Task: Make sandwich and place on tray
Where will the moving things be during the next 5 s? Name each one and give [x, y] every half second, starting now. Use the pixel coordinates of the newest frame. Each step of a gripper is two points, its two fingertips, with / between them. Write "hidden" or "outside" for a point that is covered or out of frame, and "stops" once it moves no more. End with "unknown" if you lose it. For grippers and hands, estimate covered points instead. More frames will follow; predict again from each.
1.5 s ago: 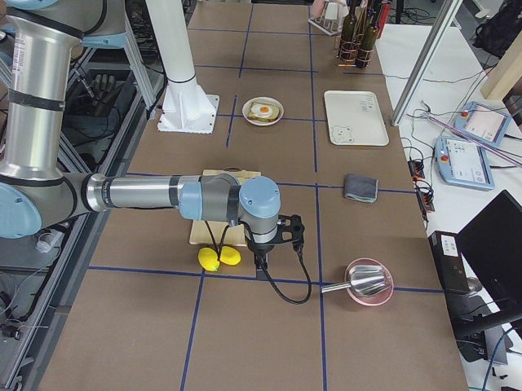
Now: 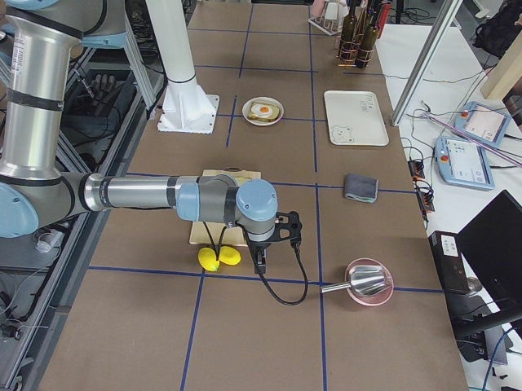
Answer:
robot's right gripper: [259, 235]/[260, 264] [251, 228]/[255, 256] [253, 206]/[252, 232] [246, 191]/[244, 212] [240, 184]/[238, 203] [237, 186]/[236, 203] [236, 191]/[235, 205] [236, 194]/[235, 206] [234, 195]/[233, 205] [233, 198]/[233, 201] [233, 194]/[233, 196]

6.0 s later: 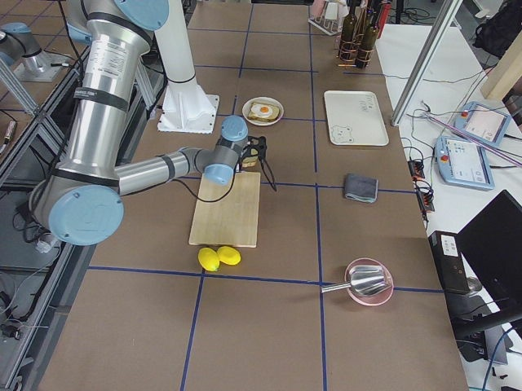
plain bread slice: [244, 160] [263, 120] [265, 106] stops
robot's left gripper: outside outside outside outside outside outside outside [286, 30]/[283, 31] [272, 74]/[271, 74] [263, 95]/[262, 97] [264, 96]/[264, 99]
robot's right gripper: [241, 161]/[241, 162] [260, 123]/[259, 125] [263, 107]/[263, 108] [261, 109]/[261, 110] [261, 109]/[260, 111] [263, 103]/[258, 115] [269, 102]/[262, 119] [273, 130]/[267, 149] [270, 152]/[265, 174] stops

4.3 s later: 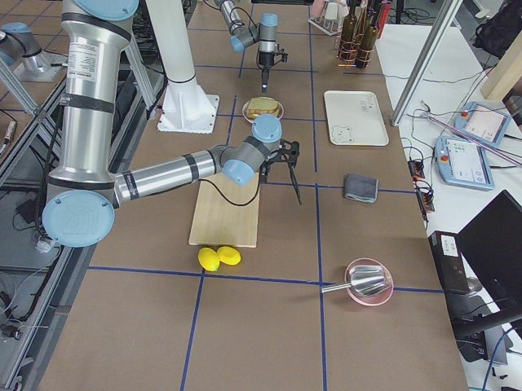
plain bread slice: [263, 106] [263, 106] [263, 106] [263, 106] [263, 105] [275, 103] [295, 100] [315, 98] [343, 105] [350, 105] [354, 106]
round white plate: [263, 112] [263, 112] [263, 112] [263, 111] [263, 111] [275, 109] [295, 107] [315, 106] [343, 111] [352, 111] [356, 112]
bread slice with fried egg: [263, 112] [263, 112] [263, 112] [264, 111] [264, 111] [276, 109] [296, 107] [316, 105] [344, 111] [352, 111] [356, 111]
robot's left gripper: [265, 90]/[264, 91] [262, 96]/[262, 98] [265, 97]/[265, 100] [263, 100]/[263, 102] [263, 101]/[263, 101] [265, 99]/[265, 99] [281, 93]/[281, 93] [312, 95]/[312, 95] [332, 101]/[332, 101] [340, 101]/[340, 102] [345, 102]/[345, 102]

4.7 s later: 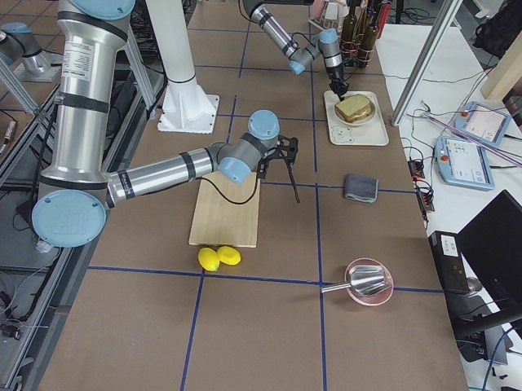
robot's left gripper: [342, 101]/[343, 102] [345, 102]/[346, 102] [344, 103]/[347, 103] [332, 87]/[338, 90] [317, 57]/[315, 63] [310, 24]/[303, 31] outside/[302, 3] outside outside outside outside
robot's right gripper: [268, 151]/[263, 173] [267, 153]/[262, 175] [266, 155]/[261, 178] [268, 161]/[262, 184] [260, 194]/[256, 218] [258, 229]/[260, 255] [251, 235]/[254, 262] [247, 233]/[250, 261] [248, 235]/[251, 263] [252, 237]/[255, 265] [260, 234]/[264, 262]

